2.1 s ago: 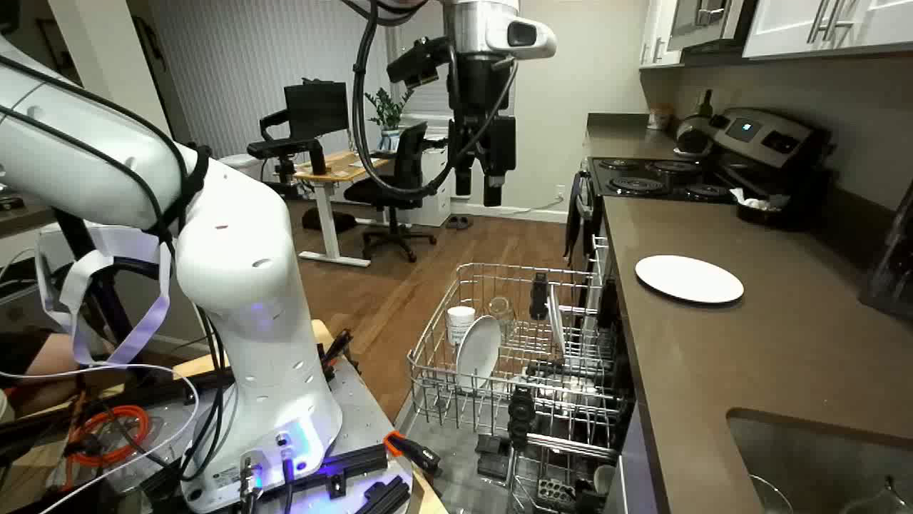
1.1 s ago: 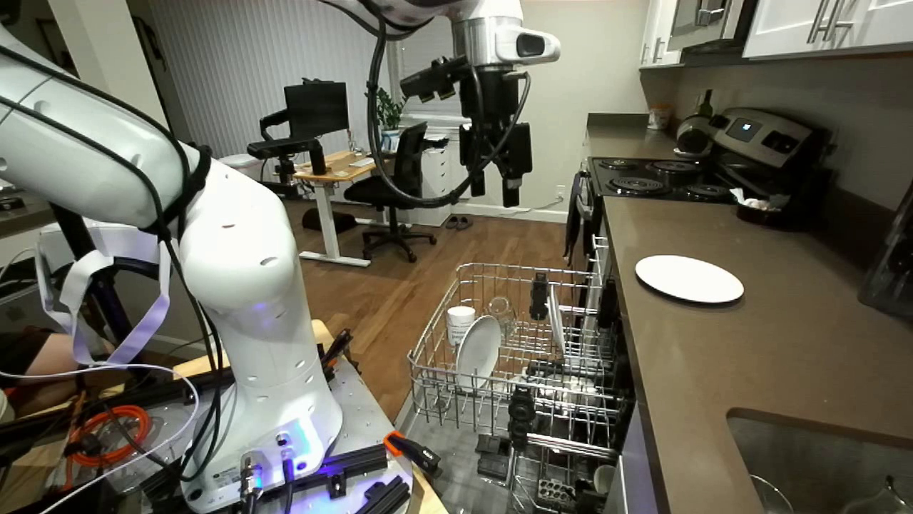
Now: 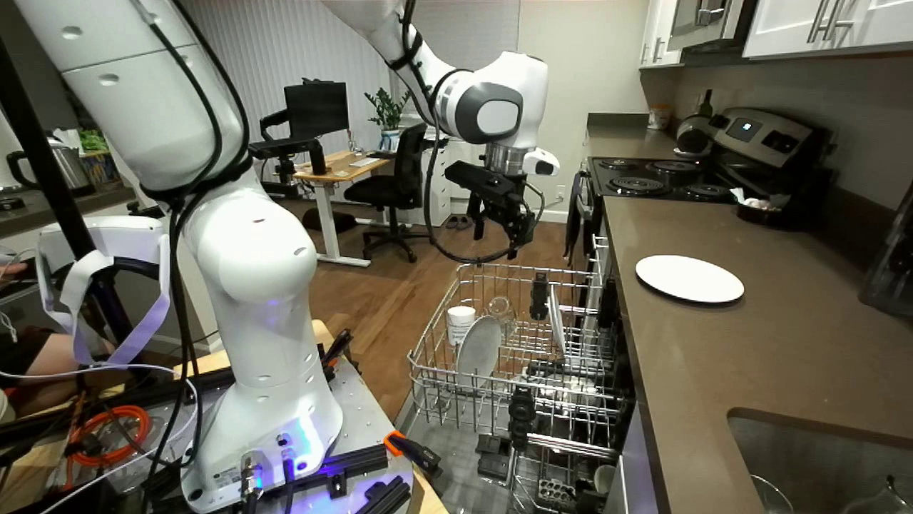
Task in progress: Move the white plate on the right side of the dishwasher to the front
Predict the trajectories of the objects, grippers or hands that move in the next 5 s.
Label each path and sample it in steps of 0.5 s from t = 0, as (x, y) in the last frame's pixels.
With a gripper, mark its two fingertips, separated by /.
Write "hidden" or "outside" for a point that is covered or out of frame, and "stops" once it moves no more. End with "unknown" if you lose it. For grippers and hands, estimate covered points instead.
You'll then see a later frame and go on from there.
gripper: (510, 258)/(479, 241) (517, 284)/(488, 268) (509, 292)/(481, 276) (489, 315)/(463, 298) (504, 335)/(479, 319) (494, 341)/(480, 330) (487, 338)/(483, 333) (484, 338)/(480, 334) (482, 329)/(477, 325) (485, 322)/(479, 316) (488, 323)/(470, 305)

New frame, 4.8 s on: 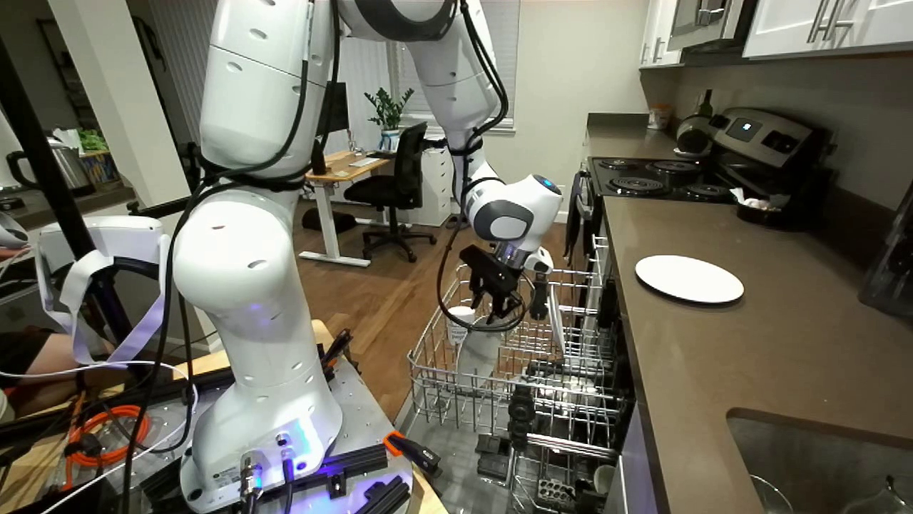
small white plate: (478, 353) (478, 353) (478, 353) (479, 351) (480, 349) (479, 343) (476, 331) (475, 325) (471, 323) (464, 325) (460, 328)
gripper: (488, 323)/(474, 310) (486, 323)/(462, 300) (489, 334)/(463, 315) (485, 344)/(469, 333) (481, 336)/(476, 333) (479, 324)/(475, 322) (477, 310)/(473, 307) (475, 304)/(470, 302) (470, 302)/(465, 300) (464, 304)/(459, 302) (457, 303)/(453, 301)

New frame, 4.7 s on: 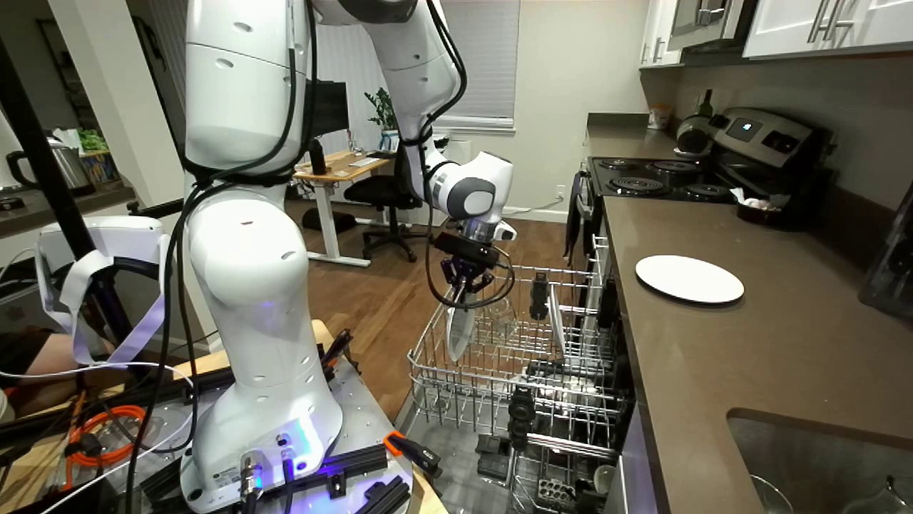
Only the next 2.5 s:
small white plate: (461, 326) (460, 331) (459, 336) (458, 341) (457, 346) (457, 350)
gripper: (461, 303)/(456, 301) (455, 305)/(450, 304) (455, 315)/(450, 314) (456, 322)/(452, 320) (457, 329)/(452, 327) (461, 337)/(448, 331)

